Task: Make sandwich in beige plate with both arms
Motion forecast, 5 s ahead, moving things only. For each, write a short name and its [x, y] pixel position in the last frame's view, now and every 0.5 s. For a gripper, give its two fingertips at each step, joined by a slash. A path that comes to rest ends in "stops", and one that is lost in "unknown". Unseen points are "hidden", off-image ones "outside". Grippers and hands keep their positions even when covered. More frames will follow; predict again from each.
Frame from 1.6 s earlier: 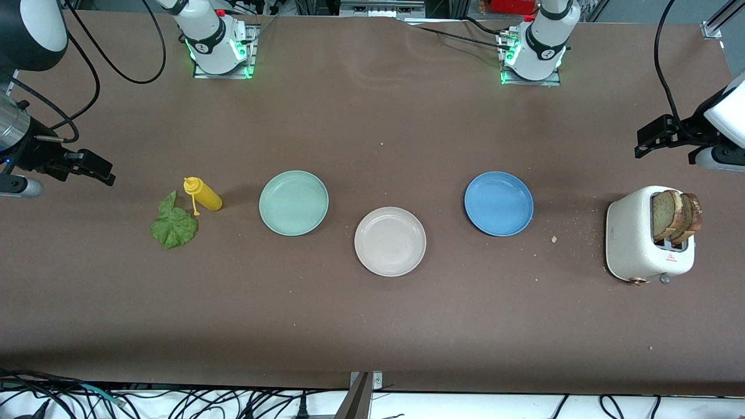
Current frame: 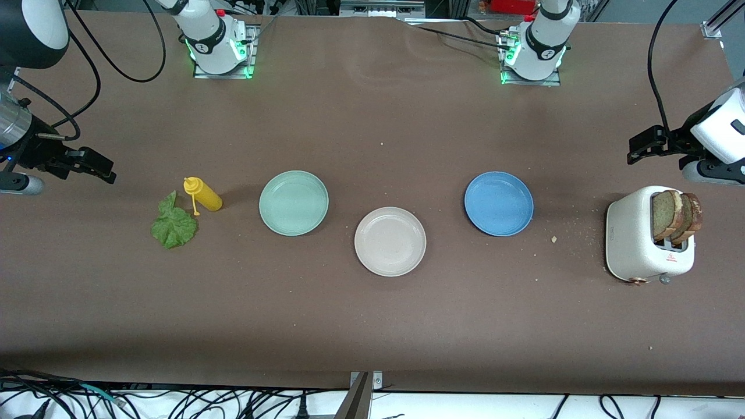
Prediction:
robot's left gripper: [630, 159]/[678, 164] [630, 160]/[677, 165] [632, 184]/[675, 186] [677, 214]/[720, 216] [676, 212]/[717, 214] [661, 208]/[699, 211] [649, 207]/[686, 210] [649, 207]/[672, 210] [657, 207]/[665, 209] [665, 204]/[670, 205] [693, 207]/[697, 208]
robot's right gripper: [68, 176]/[111, 180] [68, 176]/[111, 180] [68, 176]/[112, 180] [69, 176]/[112, 180] [69, 176]/[112, 180] [69, 176]/[112, 180] [72, 175]/[115, 179] [77, 176]/[118, 181] [79, 175]/[118, 181] [78, 178]/[118, 176] [96, 181]/[126, 159]

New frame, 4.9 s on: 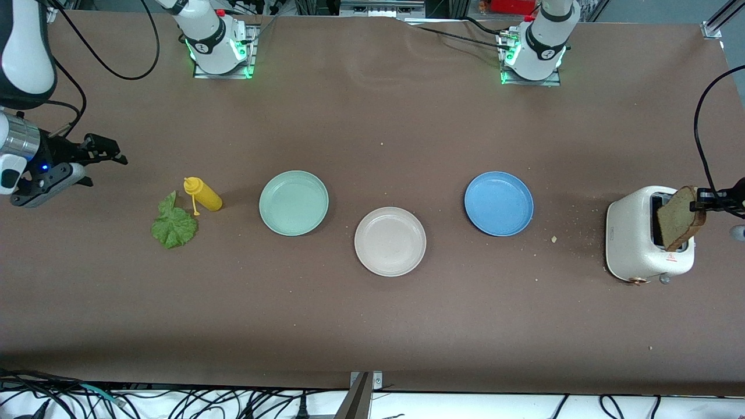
bread slice: [680, 218] [597, 221] [515, 225] [439, 222] [393, 225] [390, 230] [392, 237] stops
robot's left gripper: [692, 206]/[695, 207] [660, 214]/[662, 214] [538, 219]/[539, 219] [453, 219]/[453, 220] [406, 220]/[407, 221] [399, 219]/[403, 224] [414, 234]/[426, 245] [495, 262]/[516, 271] [623, 268]/[657, 272] [645, 269]/[683, 271] [654, 269]/[693, 270]
robot's right gripper: [91, 182]/[124, 162] [123, 176]/[138, 145] [142, 176]/[149, 143] [165, 190]/[172, 159] [163, 190]/[170, 159] [163, 190]/[170, 159] [163, 190]/[170, 159] [163, 189]/[170, 159] [164, 188]/[171, 158] [167, 189]/[173, 159] [174, 189]/[180, 159]

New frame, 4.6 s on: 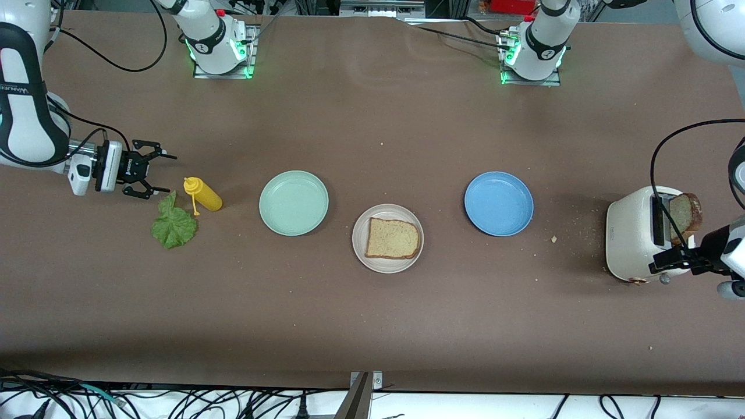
yellow mustard bottle: [204, 194] [204, 194] [204, 194] [203, 196] [203, 198] [205, 207] [224, 226] [252, 230] [279, 226] [297, 215] [321, 214]
robot's left gripper: [652, 269]/[690, 270] [654, 269]/[693, 270] [653, 269]/[692, 270] [653, 269]/[692, 270] [652, 269]/[690, 270] [661, 259]/[696, 256] [669, 251]/[706, 245] [680, 242]/[720, 239] [690, 235]/[730, 232] [693, 234]/[733, 231] [698, 233]/[737, 230]
robot's right gripper: [169, 189]/[175, 159] [176, 190]/[182, 160] [187, 197]/[194, 167] [198, 203]/[206, 174] [205, 207]/[212, 184] [208, 214]/[212, 203] [227, 232]/[228, 229] [248, 236]/[249, 234] [272, 231]/[274, 228] [293, 216]/[294, 214] [315, 217]/[316, 215]

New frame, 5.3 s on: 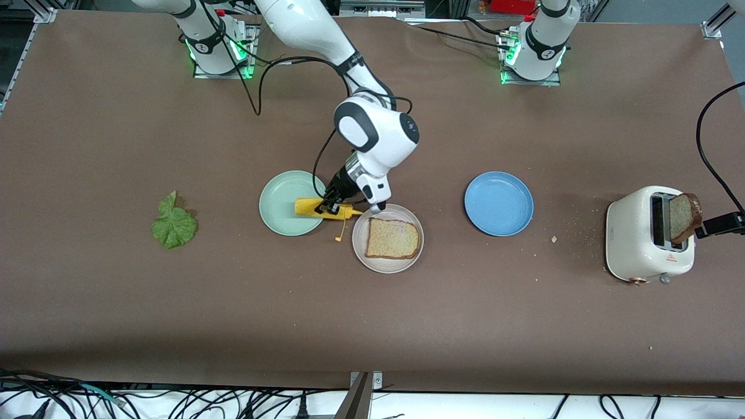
yellow mustard bottle: [325, 208] [328, 205] [305, 212] [248, 217] [222, 209] [201, 199] [193, 181] [194, 174] [204, 178] stops
robot's right gripper: [317, 212]/[318, 210] [321, 208]/[322, 206] [302, 215]/[303, 213] [246, 220]/[248, 217] [209, 212]/[211, 209] [206, 203]/[208, 201] [201, 176]/[202, 173] [202, 176]/[202, 173] [212, 180]/[213, 177] [210, 187]/[213, 172] [188, 187]/[192, 171]

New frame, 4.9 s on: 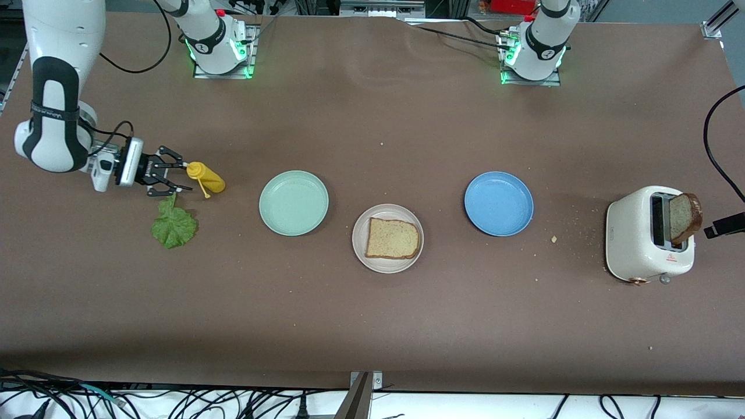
robot's right gripper: [193, 188]/[197, 171] [164, 185]/[169, 168] [133, 187]/[142, 167] [119, 185]/[134, 172] [104, 186]/[125, 178] [97, 187]/[125, 181] [105, 188]/[133, 184] [127, 186]/[153, 184] [139, 193]/[166, 192] [144, 200]/[170, 200] [153, 209]/[179, 209]

